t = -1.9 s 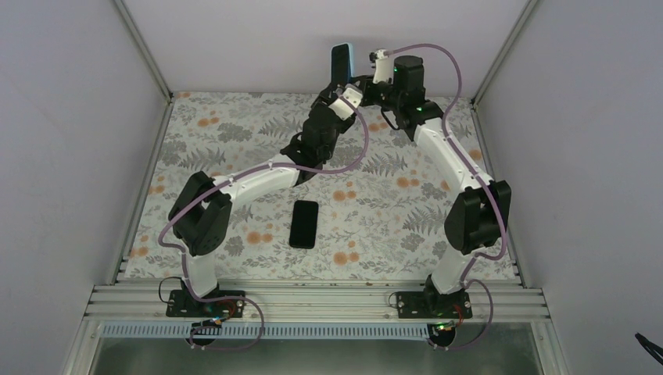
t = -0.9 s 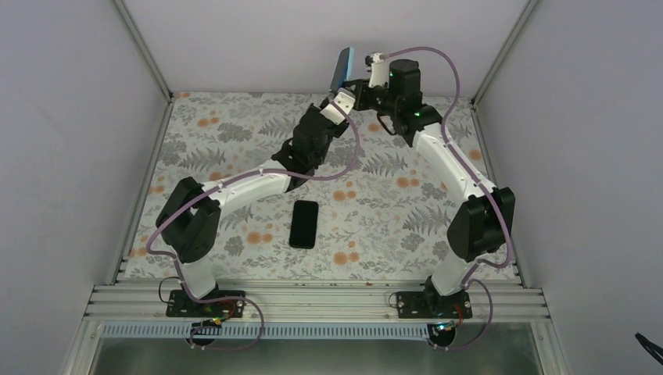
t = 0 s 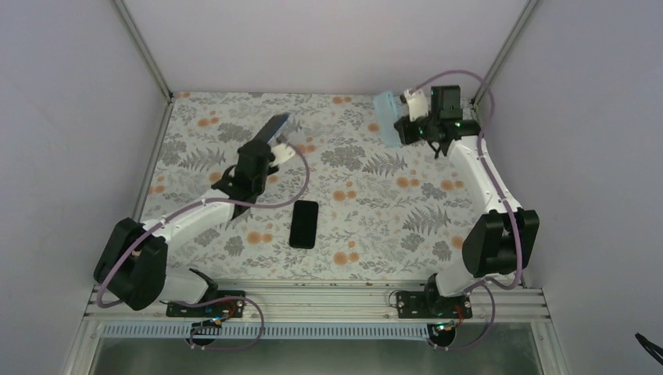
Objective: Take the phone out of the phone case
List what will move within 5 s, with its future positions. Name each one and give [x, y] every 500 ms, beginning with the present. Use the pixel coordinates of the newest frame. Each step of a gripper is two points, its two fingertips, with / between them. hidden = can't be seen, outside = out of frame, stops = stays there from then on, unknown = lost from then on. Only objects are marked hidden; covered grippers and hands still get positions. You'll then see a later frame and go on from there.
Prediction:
black phone with blue edge: [268, 133] [234, 172] [234, 182] stops
light blue phone case: [388, 119] [398, 171] [400, 179] stops
black phone: [304, 224] [304, 224] [304, 224] [304, 224] [304, 224] [304, 224] [306, 224] [312, 231] [316, 242] stops
black phone case: [304, 224] [304, 224] [304, 224] [304, 224] [304, 224] [304, 224] [306, 224] [312, 231] [316, 242] stops
robot's left gripper: [262, 138]/[264, 140] [223, 177]/[224, 179] [232, 188]/[235, 195] [255, 173]/[263, 197] [214, 99]/[245, 128] [193, 102]/[231, 122] [190, 108]/[228, 126] [192, 110]/[229, 129] [193, 112]/[231, 131] [192, 116]/[230, 135] [194, 119]/[231, 138]
robot's right gripper: [395, 126]/[397, 126] [406, 179]/[408, 179] [403, 178]/[416, 178] [407, 152]/[433, 138] [332, 226]/[334, 207] [281, 244]/[281, 243] [285, 218]/[285, 218] [313, 208]/[313, 207] [329, 230]/[334, 206] [327, 249]/[329, 220] [325, 252]/[327, 225]

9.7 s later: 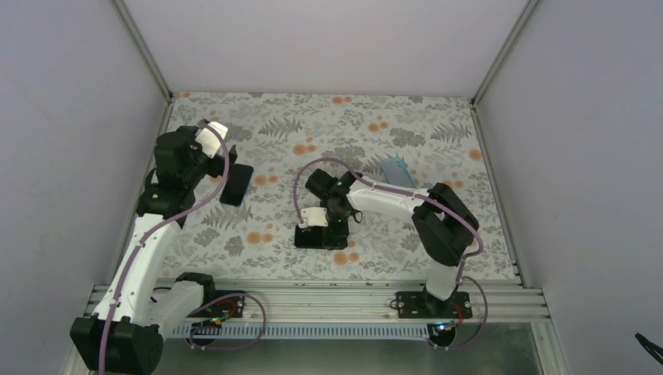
black phone: [320, 237] [320, 237] [320, 237] [319, 236] [315, 205] [307, 174] [300, 153] [297, 152] [290, 154] [287, 162] [287, 173]
black phone case: [320, 237] [320, 237] [320, 237] [319, 236] [315, 205] [307, 174] [300, 153] [297, 152] [290, 154] [287, 162] [287, 173]
robot's left gripper: [198, 127]/[233, 146] [198, 127]/[233, 146] [199, 128]/[233, 147] [202, 129]/[236, 149] [238, 140]/[260, 164] [264, 146]/[278, 164] [275, 150]/[286, 162] [286, 149]/[290, 155] [288, 155]/[289, 156] [276, 158]/[277, 161] [277, 172]/[277, 175]
robot's right gripper: [330, 249]/[327, 220] [328, 250]/[328, 221] [327, 249]/[328, 220] [328, 247]/[327, 224] [323, 228]/[324, 204] [311, 183]/[316, 158] [304, 167]/[312, 141] [304, 166]/[311, 140] [301, 174]/[309, 138] [330, 183]/[334, 148] [323, 185]/[326, 152]

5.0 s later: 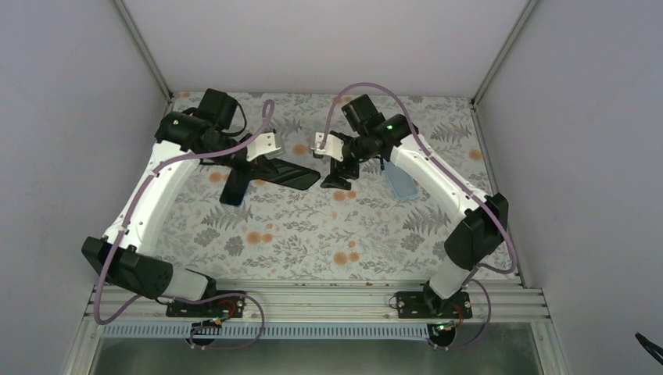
black phone: [287, 174] [289, 175] [290, 176] [295, 192] [299, 197] [307, 182] stops
black phone case: [287, 174] [289, 175] [290, 176] [295, 192] [299, 197] [307, 182] stops
robot's left gripper: [277, 172]/[277, 175] [281, 173]/[281, 176] [284, 176]/[285, 180] [285, 202]/[285, 205] [288, 190]/[288, 194] [297, 177]/[298, 181] [297, 175]/[297, 178] [295, 173]/[296, 177] [295, 173]/[296, 177] [296, 175]/[296, 178] [299, 180]/[299, 183]
robot's right gripper: [323, 185]/[325, 153] [321, 186]/[322, 155] [323, 185]/[322, 158] [326, 150]/[332, 123] [338, 173]/[343, 146] [341, 183]/[347, 150] [339, 180]/[346, 147] stops

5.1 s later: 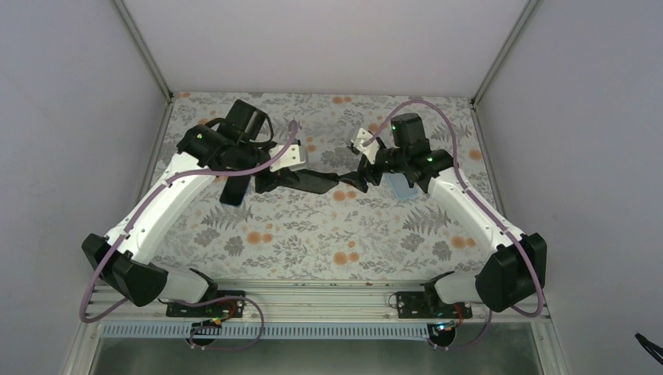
black phone: [307, 181] [309, 184] [308, 182] [306, 183] [301, 185] [296, 179] [292, 160] [318, 82] [328, 60] stops
black phone case: [307, 181] [309, 184] [308, 182] [306, 183] [301, 185] [296, 179] [292, 160] [318, 82] [328, 60] stops
robot's left gripper: [299, 180]/[299, 183] [301, 179]/[301, 182] [298, 179]/[298, 182] [297, 179]/[298, 182] [293, 181]/[293, 184] [289, 174]/[291, 182] [284, 95]/[304, 135] [263, 82]/[290, 121] [297, 84]/[319, 116] [314, 71]/[338, 103] [311, 66]/[337, 96]
robot's right gripper: [337, 178]/[348, 148] [332, 183]/[331, 154] [321, 188]/[312, 166] [313, 188]/[306, 169] [308, 189]/[305, 182] [305, 187]/[305, 186] [299, 163]/[299, 161] [325, 92]/[325, 91] [332, 72]/[333, 71] stops

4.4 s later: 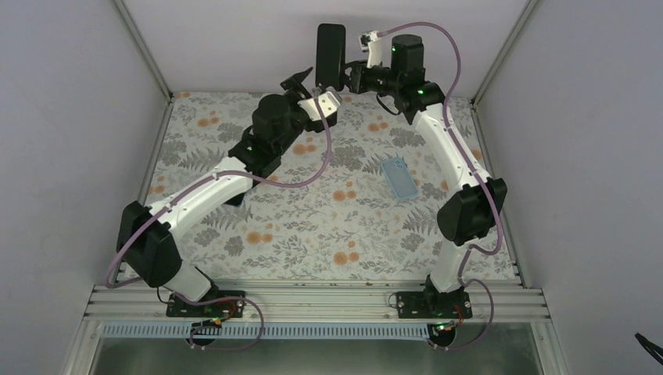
black phone: [330, 57] [328, 58] [325, 59] [324, 59] [323, 59] [322, 58] [320, 54] [319, 50] [320, 43] [319, 45] [306, 58]
black phone case: [330, 57] [328, 58] [325, 59] [324, 59] [323, 59] [322, 58] [320, 54] [319, 50] [320, 43] [320, 45] [317, 60]
robot's left gripper: [312, 69]/[337, 101] [311, 67]/[337, 97] [314, 67]/[340, 94] [311, 66]/[338, 94] [313, 71]/[340, 99] [306, 67]/[335, 95] [297, 67]/[327, 89] [301, 65]/[322, 75] [311, 65]/[320, 67] [315, 66]/[317, 67] [299, 73]/[301, 74]
robot's right gripper: [335, 70]/[336, 69] [334, 71]/[335, 71] [328, 74]/[330, 73] [328, 73]/[330, 73] [326, 74]/[327, 73] [326, 74]/[327, 74] [326, 73]/[328, 72] [321, 66]/[322, 66] [319, 61]/[320, 60] [319, 62]/[320, 61] [326, 67]/[327, 67]

